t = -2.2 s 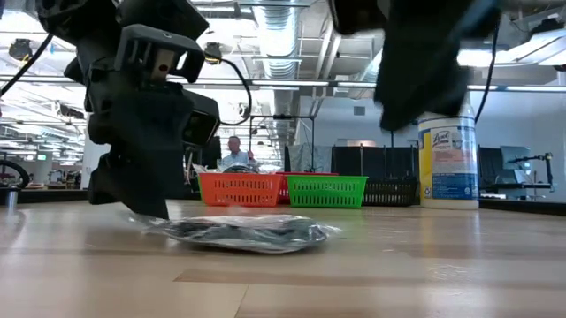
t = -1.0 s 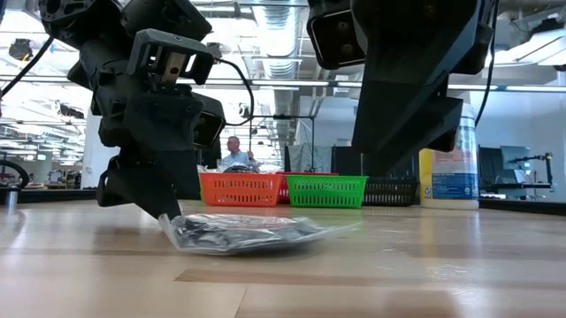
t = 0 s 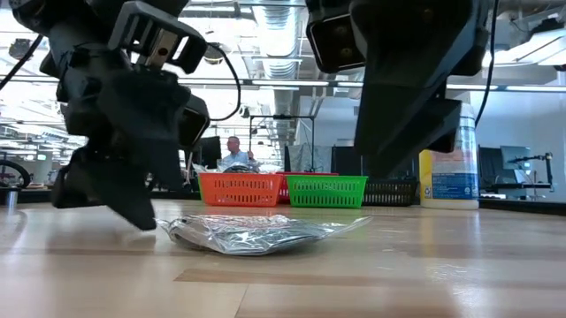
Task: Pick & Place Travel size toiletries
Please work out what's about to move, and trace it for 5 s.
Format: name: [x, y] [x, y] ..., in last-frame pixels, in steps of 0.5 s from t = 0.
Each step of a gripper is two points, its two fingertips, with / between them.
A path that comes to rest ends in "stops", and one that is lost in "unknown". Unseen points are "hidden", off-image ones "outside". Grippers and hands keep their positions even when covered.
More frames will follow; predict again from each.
clear plastic bag with black contents: [256, 234] [249, 235] [262, 236] [262, 236] [257, 235] [252, 235] [254, 233] [261, 230] [273, 229] [267, 229] [246, 229]
robot's left gripper: [148, 230]/[172, 193] [152, 234]/[180, 195] [166, 241]/[193, 201] [158, 227]/[184, 185] [167, 234]/[190, 195] [187, 236]/[209, 197] [213, 224]/[233, 186] [213, 205]/[225, 158] [209, 241]/[222, 209] [221, 228]/[222, 226] [209, 205]/[209, 205]
robot's right gripper: [364, 156]/[371, 179] [363, 164]/[372, 185] [369, 201]/[379, 218] [369, 203]/[379, 220] [370, 204]/[380, 220] [360, 241]/[372, 254] [356, 241]/[368, 254] [342, 239]/[355, 252] [340, 241]/[349, 249] [342, 242]/[350, 249] [336, 230]/[343, 238]

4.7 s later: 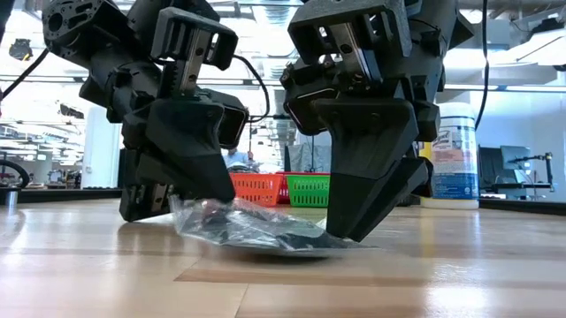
clear plastic bag with black contents: [259, 229] [242, 231] [238, 232] [237, 232] [281, 237] [331, 207] [330, 226] [283, 167] [261, 137] [262, 141] [258, 152]
robot's left gripper: [215, 230]/[215, 230] [194, 207]/[194, 207] [185, 229]/[196, 205] [188, 234]/[213, 175] [199, 247]/[223, 191] [230, 244]/[252, 185] [229, 227]/[230, 224] [195, 155]/[195, 155] [248, 95]/[248, 95] [247, 122]/[247, 122] [241, 150]/[241, 150]
robot's right gripper: [341, 241]/[349, 249] [311, 169]/[319, 183] [325, 148]/[333, 166] [336, 213]/[346, 223] [331, 239]/[343, 247] [332, 243]/[344, 250] [325, 227]/[335, 234] [292, 93]/[305, 114] [293, 19]/[300, 42] [308, 14]/[311, 31] [307, 24]/[310, 39]

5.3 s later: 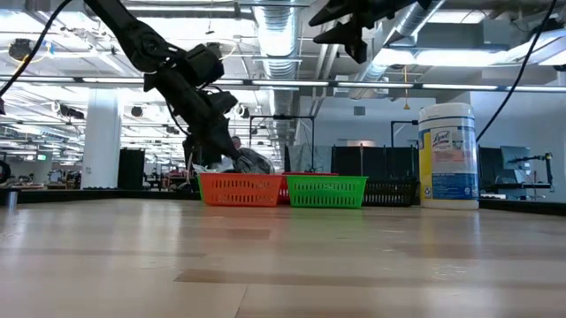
clear plastic bag with black contents: [250, 165] [247, 168] [244, 174] stops
robot's left gripper: [237, 158]/[237, 158] [235, 160]/[235, 160] [226, 167]/[227, 166] [222, 169]/[229, 165] [224, 162]/[229, 159] [222, 113]/[222, 113] [223, 104]/[223, 104] [224, 103]/[224, 103] [227, 99]/[227, 99] [231, 95]/[231, 95] [231, 95]/[231, 95]
robot's right gripper: [310, 27]/[313, 42] [311, 32]/[314, 47] [311, 32]/[314, 47] [311, 32]/[314, 46] [312, 36]/[315, 49] [319, 50]/[321, 57] [328, 41]/[328, 42] [339, 38]/[339, 38] [380, 55]/[380, 55] [404, 60]/[404, 60] [427, 71]/[427, 71]

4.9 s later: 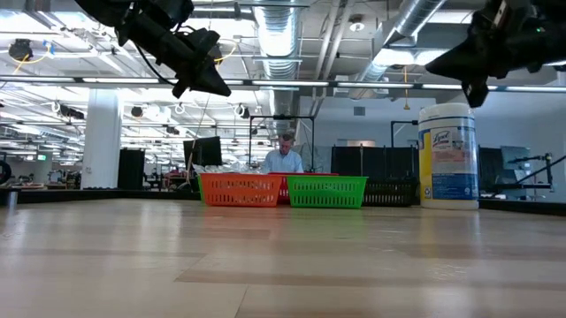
robot's left gripper: [231, 95]/[231, 95] [231, 95]/[231, 95] [231, 93]/[231, 93] [234, 91]/[234, 91] [253, 49]/[253, 49] outside outside outside outside [131, 13]/[131, 13] [137, 64]/[137, 64]
robot's right gripper: [423, 68]/[423, 68] [438, 85]/[438, 85] [438, 110]/[438, 110] stops

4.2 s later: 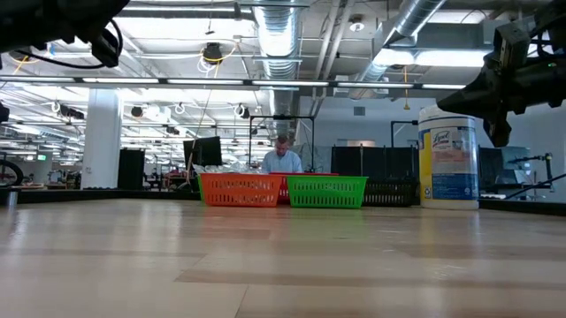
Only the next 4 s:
robot's left gripper: outside [132, 19]/[132, 19] [141, 74]/[141, 74] stops

